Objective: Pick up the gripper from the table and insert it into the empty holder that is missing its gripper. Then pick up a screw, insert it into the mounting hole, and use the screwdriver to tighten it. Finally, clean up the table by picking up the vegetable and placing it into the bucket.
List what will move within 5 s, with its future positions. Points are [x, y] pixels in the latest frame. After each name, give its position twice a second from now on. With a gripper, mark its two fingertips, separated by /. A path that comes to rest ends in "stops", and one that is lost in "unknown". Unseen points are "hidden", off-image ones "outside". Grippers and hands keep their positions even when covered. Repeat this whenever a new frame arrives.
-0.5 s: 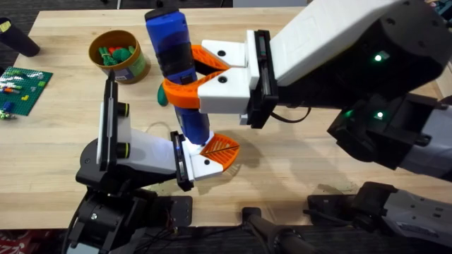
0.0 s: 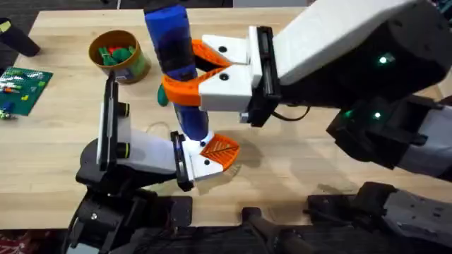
blue electric screwdriver: [179, 73] [179, 74] [179, 75] [183, 68] [186, 61] [187, 67] stops
right gripper: [163, 82]/[169, 55] [163, 83]/[170, 56] [164, 83]/[170, 56] [167, 77]/[174, 51] [170, 70]/[177, 46] [171, 75]/[177, 49] [171, 76]/[177, 52] stops

